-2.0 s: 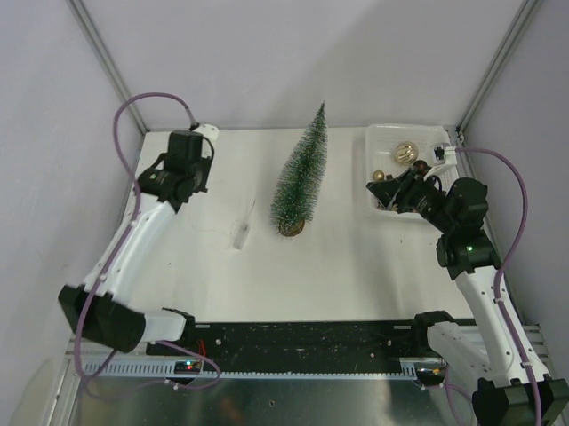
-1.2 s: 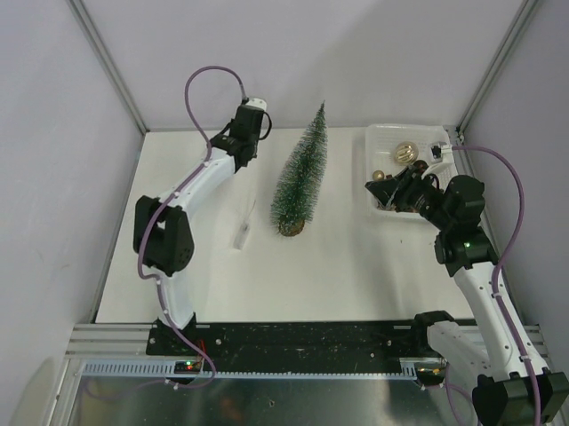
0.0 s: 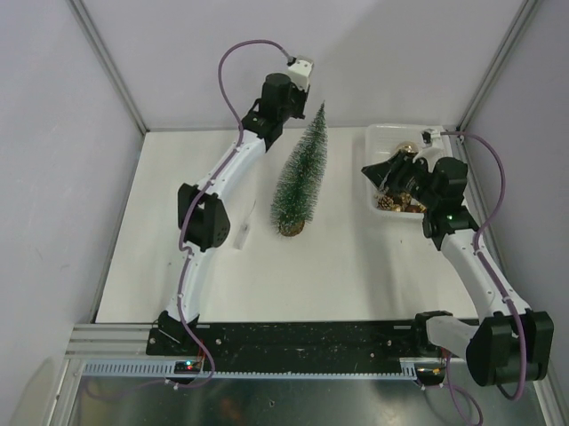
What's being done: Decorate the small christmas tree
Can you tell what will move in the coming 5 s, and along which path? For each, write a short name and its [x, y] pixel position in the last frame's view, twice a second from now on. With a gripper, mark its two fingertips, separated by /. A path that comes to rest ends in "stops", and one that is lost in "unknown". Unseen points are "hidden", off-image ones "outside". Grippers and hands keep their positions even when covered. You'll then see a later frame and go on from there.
small green Christmas tree: [300, 178] [302, 178] [305, 178] [305, 178] [305, 178] [305, 178] [305, 178] [301, 179] [292, 181] [299, 181] [335, 186]
string lights with clear battery box: [242, 233] [242, 233] [242, 233] [242, 233] [242, 233] [242, 233] [242, 233] [242, 233] [242, 233] [244, 234] [256, 231]
robot's left gripper: [305, 98]/[305, 98] [357, 118]/[357, 118] [358, 120]/[358, 120] [354, 123]/[354, 123] [352, 123]/[352, 123] [352, 123]/[352, 123] [352, 123]/[352, 123] [337, 114]/[356, 134] [311, 87]/[335, 107] [280, 85]/[309, 102] [277, 83]/[307, 99]
robot's right gripper: [364, 168]/[374, 169] [366, 152]/[376, 154] [372, 139]/[379, 144] [377, 124]/[382, 132] [366, 122]/[369, 128] [363, 129]/[365, 132] [365, 135]/[365, 135] [402, 147]/[402, 147] [440, 161]/[440, 161] [445, 194]/[445, 194] [472, 226]/[472, 226]

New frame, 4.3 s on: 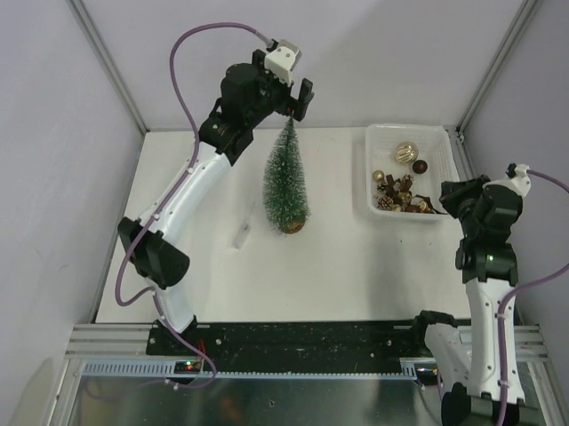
small green Christmas tree: [286, 181] [326, 181] [354, 197] [357, 200] [357, 204] [359, 208] [359, 208] [359, 204] [337, 178] [327, 172] [312, 158]
string lights with clear battery box: [242, 233] [249, 234] [272, 223] stops
robot's left gripper: [282, 74]/[312, 93] [278, 87]/[307, 103] [285, 97]/[313, 113] [333, 142]/[353, 166] [363, 154]/[378, 178] [378, 164]/[390, 186] [384, 174]/[390, 188] [385, 184]/[385, 184] [347, 157]/[347, 157] [319, 168]/[319, 168] [305, 151]/[305, 151]
robot's right gripper: [445, 183]/[445, 183] [471, 212]/[471, 212] [453, 245]/[453, 245] [423, 231]/[423, 231] [411, 238]/[411, 238] [410, 242]/[410, 242] [410, 241]/[410, 241] [411, 238]/[411, 238] [418, 211]/[418, 211] [422, 179]/[422, 179] [415, 153]/[415, 153]

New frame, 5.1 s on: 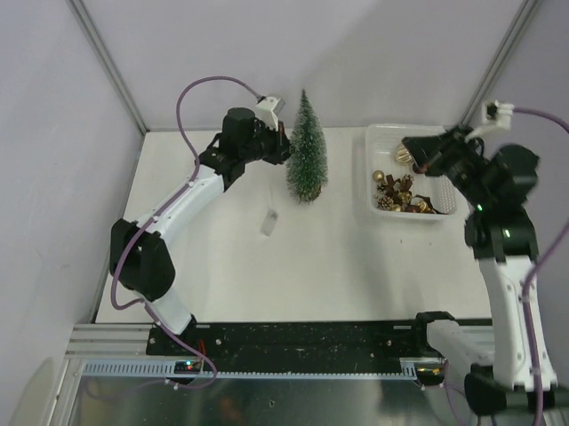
small green Christmas tree: [307, 152] [301, 148] stops
robot's left gripper: [297, 150]/[297, 150] [287, 145]/[287, 145] [283, 141]/[283, 141] [291, 136]/[291, 136] [294, 137]/[298, 138] [265, 135]/[291, 141] [226, 147]/[256, 151] [193, 177]/[224, 176] [218, 182]/[245, 186] [238, 167]/[257, 172] [246, 161]/[261, 166]
robot's right gripper: [405, 138]/[405, 138] [448, 128]/[448, 128] [443, 161]/[443, 161] [381, 197]/[381, 197] [278, 247]/[278, 247] [261, 210]/[261, 210] [257, 207]/[257, 207] [227, 169]/[227, 169] [242, 156]/[242, 156] [243, 167]/[243, 167] [240, 152]/[240, 152]

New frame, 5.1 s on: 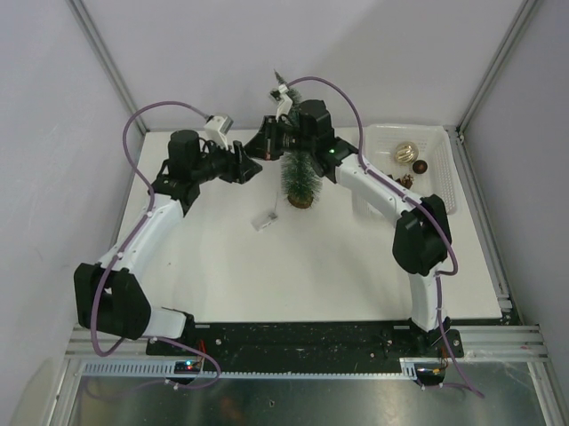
robot's left gripper: [248, 162]/[261, 166] [255, 164]/[255, 164] [245, 161]/[247, 161] [236, 179]/[250, 191] [238, 183]/[252, 197] [239, 184]/[253, 198] [242, 186]/[259, 201] [260, 171]/[278, 190] [265, 186]/[276, 208] [270, 182]/[275, 191] [274, 195]/[274, 195]
robot's right gripper: [239, 154]/[239, 154] [241, 153]/[241, 153] [242, 156]/[242, 156] [236, 134]/[236, 134] [240, 134]/[243, 133] [239, 128]/[245, 126] [262, 144]/[273, 137] [312, 150]/[326, 144] [324, 157]/[337, 152] [325, 158]/[337, 154] [328, 159]/[340, 156]

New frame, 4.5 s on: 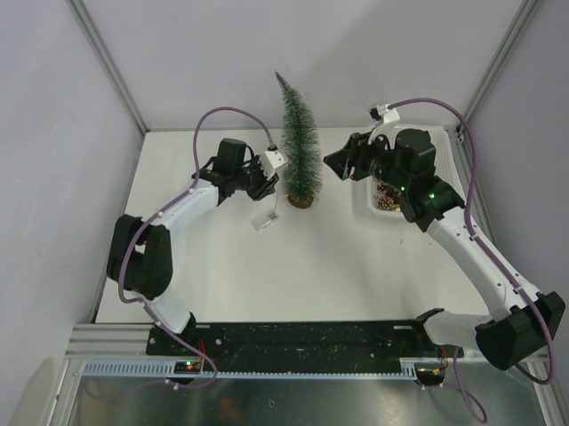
small green Christmas tree: [300, 146] [300, 146] [300, 146] [300, 146] [297, 144] [292, 150] [289, 160] [286, 172] stops
robot's left gripper: [271, 183]/[275, 191] [274, 194]/[274, 194] [261, 185]/[261, 185] [257, 179]/[257, 179] [248, 166]/[248, 166] [259, 146]/[259, 146] [283, 142]/[284, 142] [308, 146]/[309, 147] [309, 153]/[310, 154] stops
robot's right gripper: [325, 158]/[338, 154] [328, 159]/[340, 156] [318, 146]/[344, 140] [283, 124]/[312, 116] [294, 128]/[300, 126] [298, 143]/[298, 143] [291, 160]/[292, 159] [286, 170]/[287, 170] [303, 170]/[319, 162] [333, 155]/[348, 156] [319, 151]/[329, 158]

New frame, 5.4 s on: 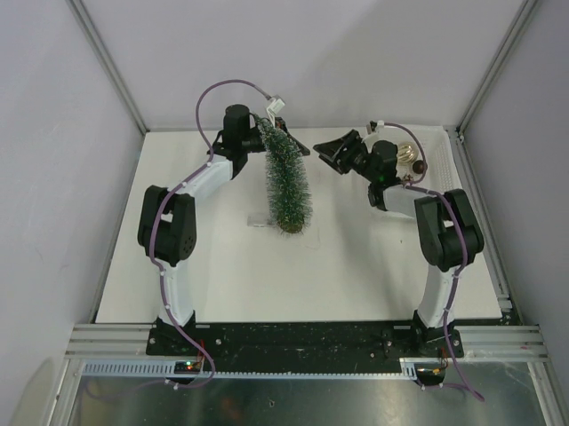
small green Christmas tree: [286, 175] [286, 175] [279, 178] [274, 178] [277, 173] [278, 172] [282, 166] [282, 161] [273, 164] stops
robot's left gripper: [310, 151]/[310, 152] [310, 151]/[310, 152] [302, 145]/[308, 150] [288, 145]/[299, 153] [291, 134]/[303, 139] [302, 147]/[311, 156] [296, 131]/[309, 144] [273, 140]/[293, 152] [237, 160]/[260, 168] [212, 155]/[239, 159] [193, 173]/[219, 173]
robot's right gripper: [315, 146]/[320, 154] [311, 136]/[312, 137] [318, 142]/[318, 142] [326, 138]/[326, 138] [334, 132]/[334, 132] [333, 125]/[333, 125] [321, 165]/[327, 171] [322, 159]/[329, 166] [329, 150]/[337, 158] [330, 148]/[341, 155] [300, 151]/[319, 150]

